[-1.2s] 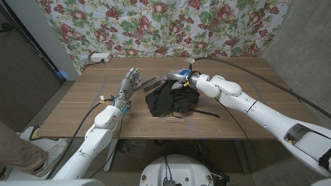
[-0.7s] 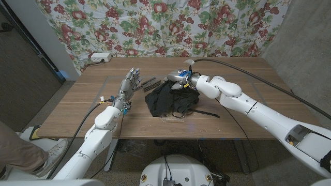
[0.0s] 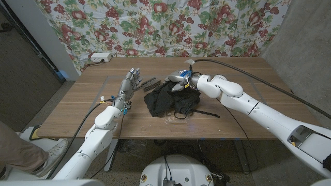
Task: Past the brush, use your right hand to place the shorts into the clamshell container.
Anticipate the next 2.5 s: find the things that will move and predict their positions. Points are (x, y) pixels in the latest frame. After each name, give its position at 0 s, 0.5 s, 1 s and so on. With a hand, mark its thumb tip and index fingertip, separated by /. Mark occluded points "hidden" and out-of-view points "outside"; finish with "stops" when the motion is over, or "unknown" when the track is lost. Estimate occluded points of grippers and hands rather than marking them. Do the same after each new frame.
right robot hand: (172, 91)/(164, 82) (171, 90)/(164, 82) (169, 89)/(165, 81) (166, 88)/(165, 80) (164, 83)/(166, 77) (165, 78)/(168, 72)

